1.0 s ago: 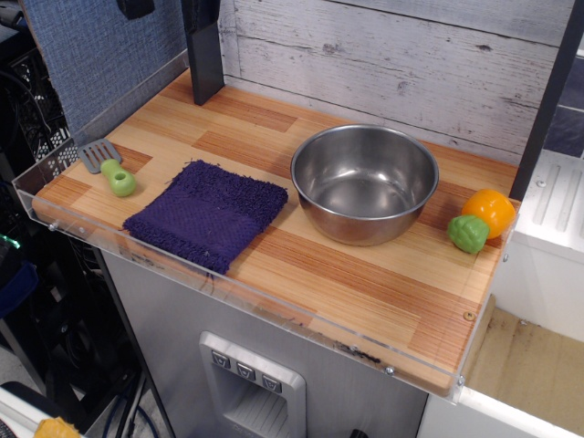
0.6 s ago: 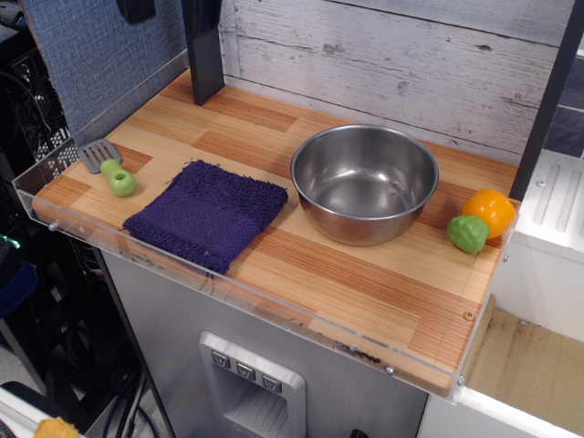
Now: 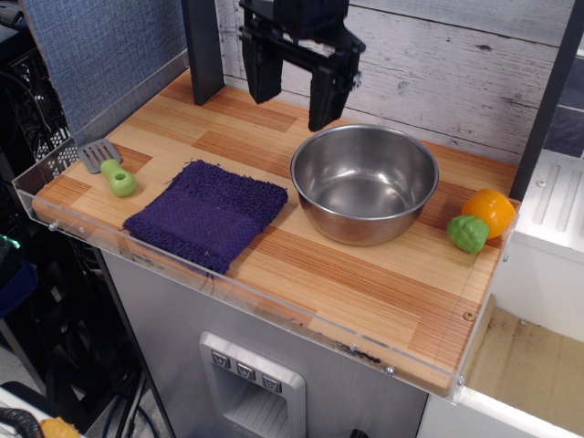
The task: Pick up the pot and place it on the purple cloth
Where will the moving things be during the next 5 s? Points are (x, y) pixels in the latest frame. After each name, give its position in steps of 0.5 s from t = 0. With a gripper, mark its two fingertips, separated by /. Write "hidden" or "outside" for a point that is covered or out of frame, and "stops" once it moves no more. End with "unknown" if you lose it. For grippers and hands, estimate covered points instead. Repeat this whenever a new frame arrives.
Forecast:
steel pot: (364, 184) (364, 184) (364, 184) (365, 184) (368, 184) (347, 75) (225, 79) (179, 117) (187, 157) (200, 173) (199, 183)
black robot gripper: (263, 99)/(320, 127) (270, 135)/(322, 164) (275, 162)/(321, 192) (287, 172)/(307, 184) (297, 167)/(309, 174) (270, 75)/(283, 82) (152, 71)/(165, 78) (111, 104)/(123, 111) (120, 142)/(133, 150) (133, 158)/(148, 166) (127, 159)/(158, 167)

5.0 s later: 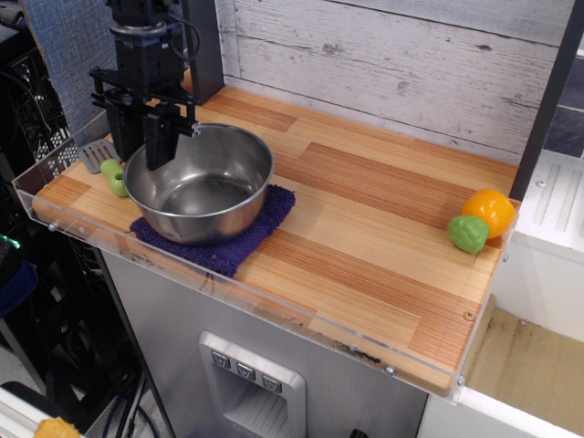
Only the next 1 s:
black robot gripper: (127, 159)/(158, 167) (102, 84)/(147, 96) (78, 9)/(137, 25)

